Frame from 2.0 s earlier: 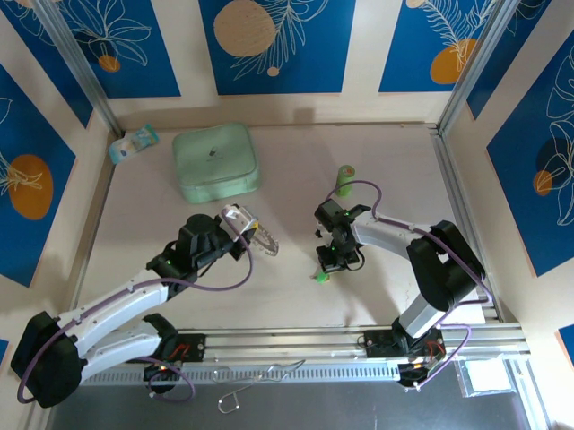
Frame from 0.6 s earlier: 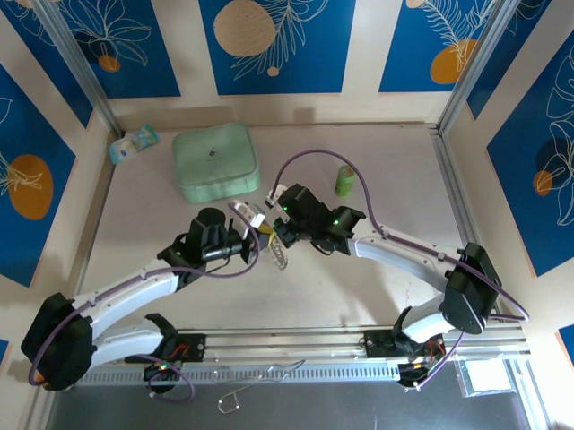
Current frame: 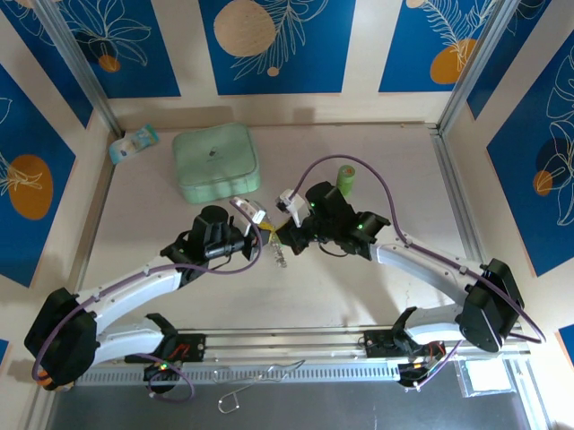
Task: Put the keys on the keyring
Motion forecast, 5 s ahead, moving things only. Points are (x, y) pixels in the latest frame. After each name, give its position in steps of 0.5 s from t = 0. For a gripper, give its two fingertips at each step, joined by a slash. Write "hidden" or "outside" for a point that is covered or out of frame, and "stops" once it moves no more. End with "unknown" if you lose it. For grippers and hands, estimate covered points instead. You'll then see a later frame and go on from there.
green-headed key: hidden (287, 227) (284, 227) (281, 228) (278, 229) (278, 228) (280, 225) (279, 227) (277, 230) stops
robot's right gripper: (277, 232)/(277, 232) (288, 227)/(288, 226) (290, 230)/(290, 230) (280, 229)/(280, 229) (280, 227)/(280, 226) (280, 224)/(281, 224) (281, 221)/(281, 221) (279, 226)/(279, 225) (278, 228)/(279, 228) stops

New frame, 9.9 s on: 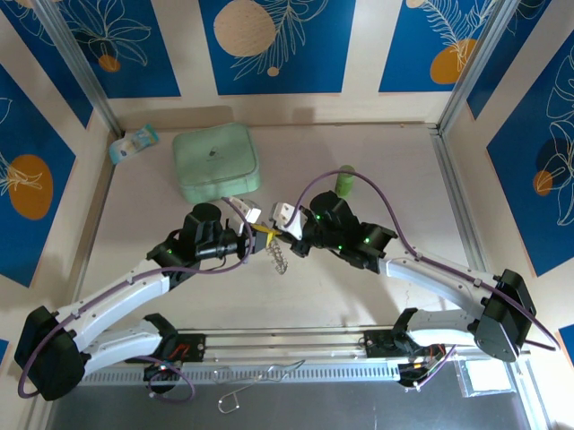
green-headed key: (274, 235) (275, 236) (275, 236) (275, 236) (275, 237) (274, 238) (274, 239) (276, 240) (277, 241) (283, 241) (288, 240)
robot's right gripper: (276, 228)/(277, 227) (280, 228)/(280, 227) (280, 229)/(280, 228) (280, 229)/(280, 229) (278, 231)/(279, 231) (278, 233)/(279, 233) (278, 236)/(278, 235) (278, 237)/(278, 236) (278, 239)/(279, 239) (279, 246)/(279, 245) (286, 237)/(286, 236)

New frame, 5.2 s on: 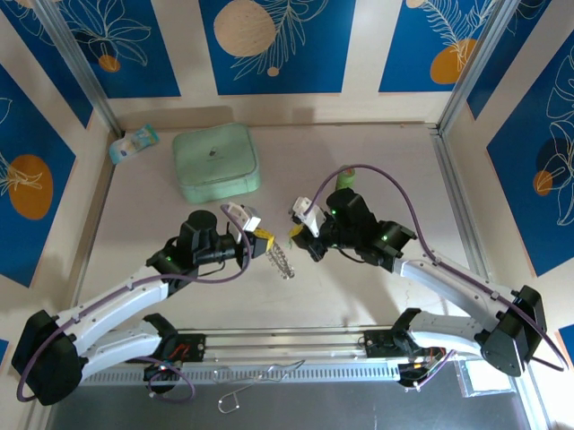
green-headed key: (291, 240) (301, 260) (309, 270) (311, 267) (310, 265) (310, 266) (310, 266) (310, 266) (310, 266) (310, 266) (302, 262)
robot's right gripper: (292, 235)/(292, 234) (308, 264)/(308, 264) (311, 265)/(311, 264) (306, 261)/(307, 261) stops

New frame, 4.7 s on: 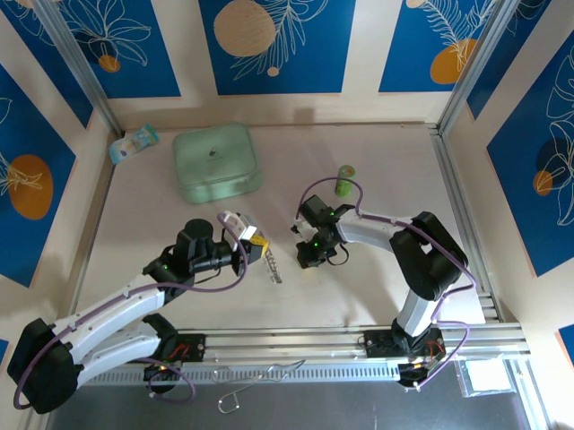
green-headed key: (309, 266) (298, 259) (291, 234) (279, 238) (273, 241) stops
robot's right gripper: (304, 265)/(305, 265) (302, 253)/(303, 253) (293, 234)/(293, 233) (280, 239)/(280, 238) (277, 240)/(277, 240) (278, 237)/(278, 237) (277, 240)/(277, 239) (277, 242)/(278, 241) (277, 243)/(277, 242) (275, 247)/(276, 247) (278, 241)/(278, 240)

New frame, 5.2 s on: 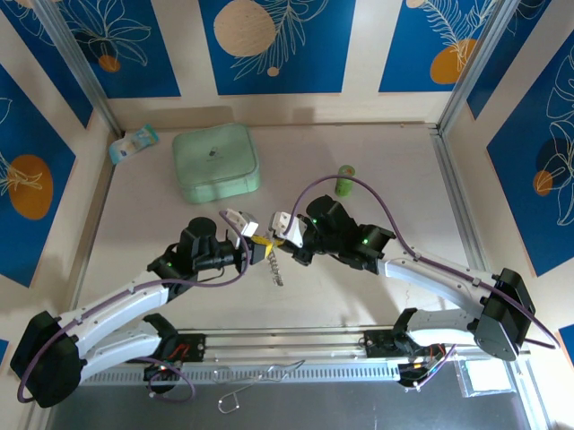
green-headed key: (273, 244) (273, 244) (273, 245) (272, 245) (272, 245) (272, 245) (273, 246) (278, 247) (287, 245) (296, 253) (304, 261)
robot's left gripper: (271, 245)/(271, 245) (271, 245)/(271, 245) (271, 245)/(271, 245) (271, 245)/(271, 245) (271, 245)/(271, 245) (271, 246)/(271, 246) (271, 244)/(271, 245) (272, 237)/(272, 237) (273, 237)/(273, 238) (272, 233)/(272, 234) (276, 240)/(276, 240)
robot's right gripper: (278, 240)/(278, 239) (277, 241)/(278, 241) (277, 242)/(278, 241) (277, 242)/(278, 241) (277, 244)/(277, 243) (276, 246)/(276, 245) (276, 246)/(276, 245) (281, 252)/(281, 252) (286, 237)/(286, 237) (300, 237)/(300, 236) (310, 265)/(310, 265)

